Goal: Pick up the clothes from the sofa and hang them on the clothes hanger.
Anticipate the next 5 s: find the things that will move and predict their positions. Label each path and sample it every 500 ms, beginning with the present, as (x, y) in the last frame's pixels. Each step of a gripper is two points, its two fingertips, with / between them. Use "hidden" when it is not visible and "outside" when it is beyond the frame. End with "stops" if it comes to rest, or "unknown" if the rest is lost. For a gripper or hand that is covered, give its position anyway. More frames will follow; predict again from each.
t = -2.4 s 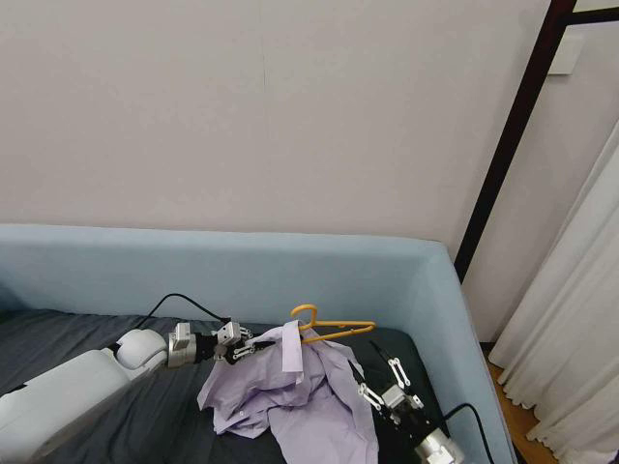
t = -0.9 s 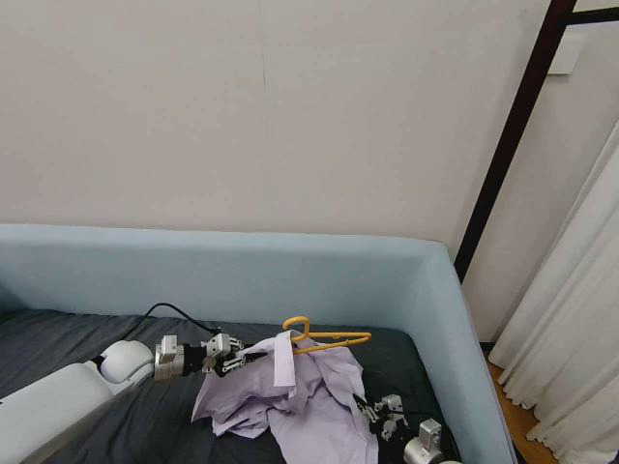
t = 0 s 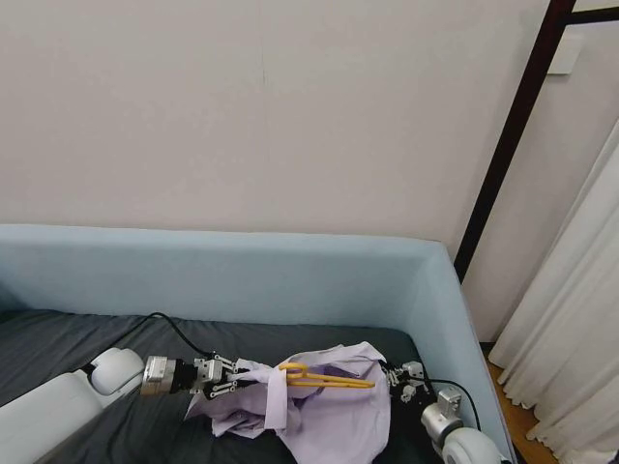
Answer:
lavender shirt: (309, 404) (304, 395) (307, 380) (322, 359) (334, 344) (337, 335) (328, 333) (317, 335) (321, 346) (348, 357) (354, 363)
orange plastic hanger: (301, 377) (294, 363) (313, 335) (342, 302) (347, 276) (342, 261) (328, 257) (313, 260) (318, 276) (349, 291) (354, 299)
robot's left gripper: (258, 376)/(258, 379) (251, 362)/(251, 364) (264, 334)/(265, 337) (299, 316)/(299, 318) (303, 282)/(304, 285) (296, 276)/(296, 278) (288, 258)/(288, 261) (269, 272)/(269, 274) (267, 284)/(267, 286) (306, 292)/(306, 295) (312, 297)/(312, 300)
robot's right gripper: (381, 359)/(381, 360) (370, 341)/(370, 341) (355, 326)/(355, 326) (348, 312)/(348, 312) (346, 346)/(345, 347) (353, 335)/(343, 345) (370, 349)/(343, 379) (405, 294)/(368, 321) (407, 268)/(384, 305) (425, 287)/(409, 327) (417, 306)/(409, 329)

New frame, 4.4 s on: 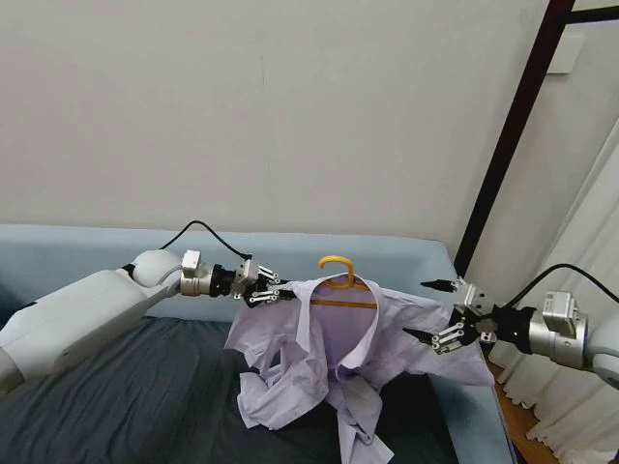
lavender shirt: (346, 356) (353, 362) (359, 368) (360, 356) (369, 336) (414, 303) (449, 281) (454, 278) (448, 286) (443, 284) (439, 279)
orange plastic hanger: (348, 289) (353, 298) (358, 306) (357, 286) (364, 254) (401, 197) (429, 166) (434, 158) (429, 161) (425, 160) (420, 159)
robot's left gripper: (299, 290)/(299, 293) (312, 295)/(312, 298) (310, 303)/(310, 306) (309, 291)/(308, 303) (270, 224)/(279, 255) (226, 238)/(249, 266) (270, 281)/(299, 309) (313, 227)/(350, 236) (344, 188)/(385, 190) (359, 196)/(381, 198) (372, 201)/(372, 201)
robot's right gripper: (421, 287)/(404, 327) (420, 301)/(410, 329) (410, 321)/(408, 327) (406, 317)/(405, 320) (417, 277)/(415, 279) (457, 222)/(454, 223) (488, 194)/(485, 196) (492, 189)/(488, 191) (488, 192)/(485, 194) (481, 189)/(478, 191) (477, 192)/(474, 194)

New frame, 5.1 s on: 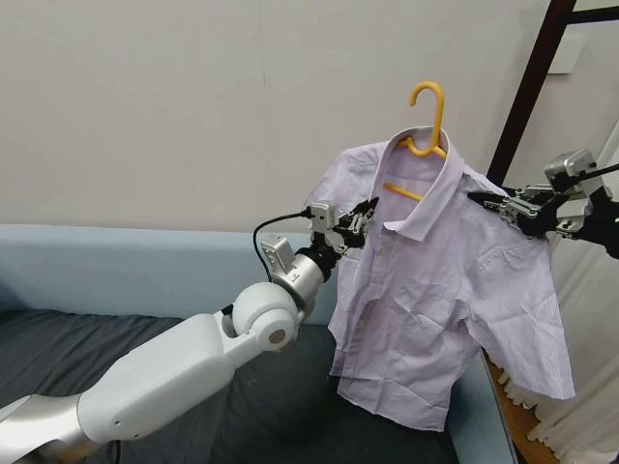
lavender shirt: (438, 278) (435, 275) (438, 270) (459, 263) (483, 261) (512, 267) (540, 273) (558, 238) (562, 184) (543, 176) (526, 181)
orange plastic hanger: (419, 159) (421, 155) (429, 151) (458, 140) (476, 134) hidden hidden hidden (593, 82) (584, 54) (579, 47)
robot's left gripper: (374, 201)/(374, 201) (380, 205)/(380, 205) (337, 230)/(356, 237) (243, 284)/(280, 290) (224, 356)/(266, 361) (224, 365)/(266, 368) stops
robot's right gripper: (477, 192)/(474, 194) (478, 193)/(475, 195) (483, 185)/(479, 187) (512, 173)/(508, 174) (545, 171)/(540, 172) outside outside outside outside outside/(616, 78) (589, 77)/(584, 78)

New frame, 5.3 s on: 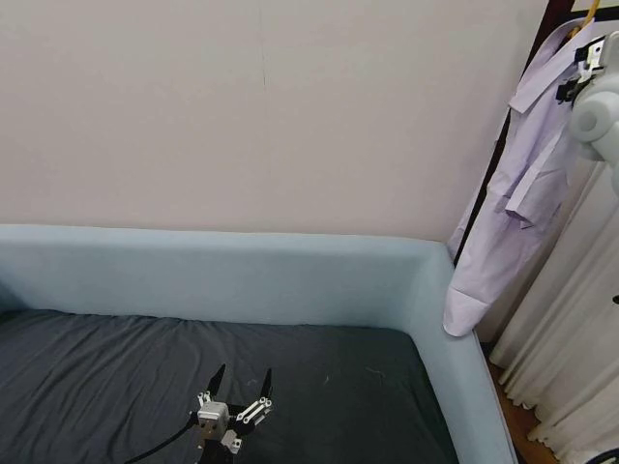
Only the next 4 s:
lavender shirt: (520, 174) (515, 186) (511, 195) stops
orange plastic hanger: (574, 45) (573, 55) (572, 62) (569, 65) (564, 68) stops
robot's right gripper: (591, 70)/(585, 71) (577, 85)/(572, 85) (571, 102)/(564, 103) (596, 107)/(554, 112) (536, 128)/(485, 128) (447, 207)/(411, 205) (475, 308)/(435, 311) (542, 382)/(484, 381) (540, 381)/(482, 380)

